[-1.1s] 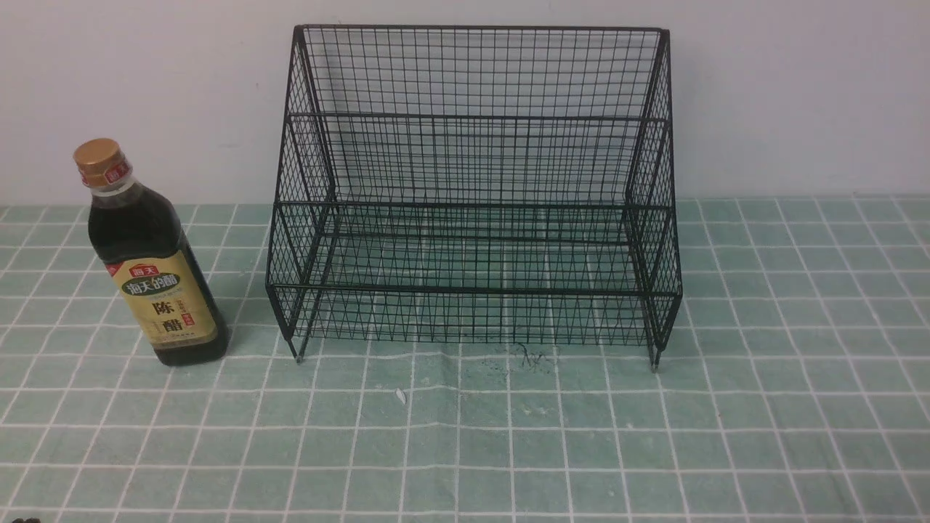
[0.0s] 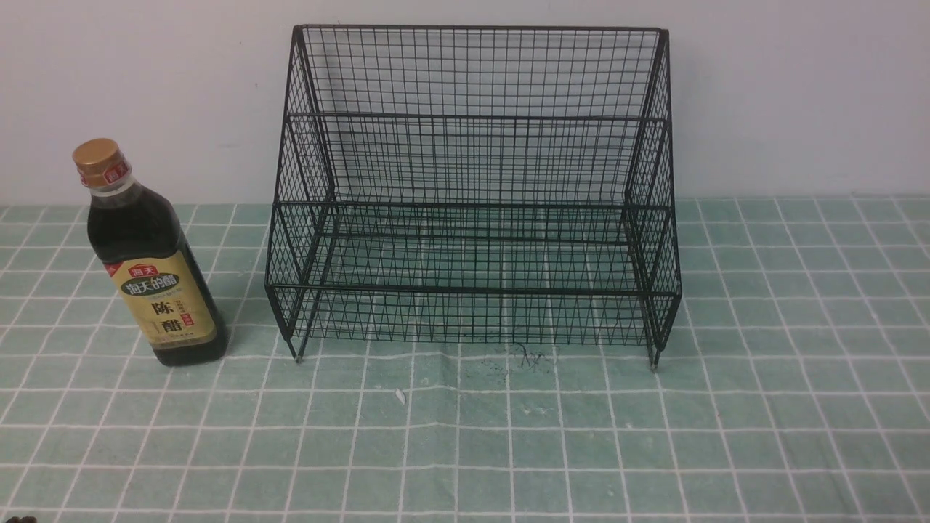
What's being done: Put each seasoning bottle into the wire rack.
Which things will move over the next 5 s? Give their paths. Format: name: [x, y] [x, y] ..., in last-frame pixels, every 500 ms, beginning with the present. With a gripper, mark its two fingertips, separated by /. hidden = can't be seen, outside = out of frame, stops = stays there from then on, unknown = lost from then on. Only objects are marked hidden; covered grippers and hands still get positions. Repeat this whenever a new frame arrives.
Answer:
dark vinegar bottle with yellow label: [151, 261] [151, 261] [151, 261] [151, 261] [151, 261] [151, 261] [137, 202] [162, 65] [277, 54] [329, 93] [349, 145]
robot's left gripper: outside outside outside outside/[70, 91] [62, 105]/[146, 97] [100, 154]/[156, 147] [82, 85]/[126, 85] outside outside outside [344, 25]/[378, 26]

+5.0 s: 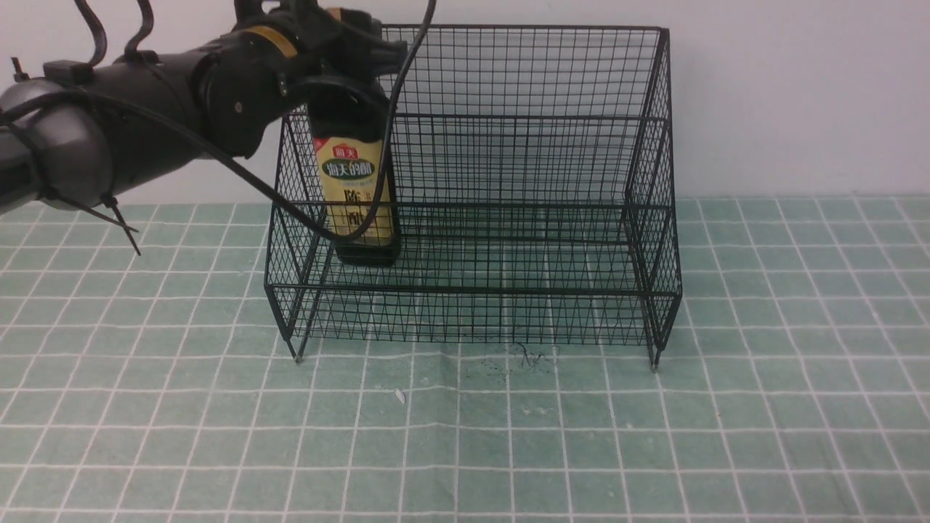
robot's left gripper: [346, 35]/[380, 36] [350, 59]/[385, 61] [326, 14]/[374, 23] [254, 19]/[269, 24] [134, 155]/[134, 155] [55, 278]/[55, 278] outside outside outside stops

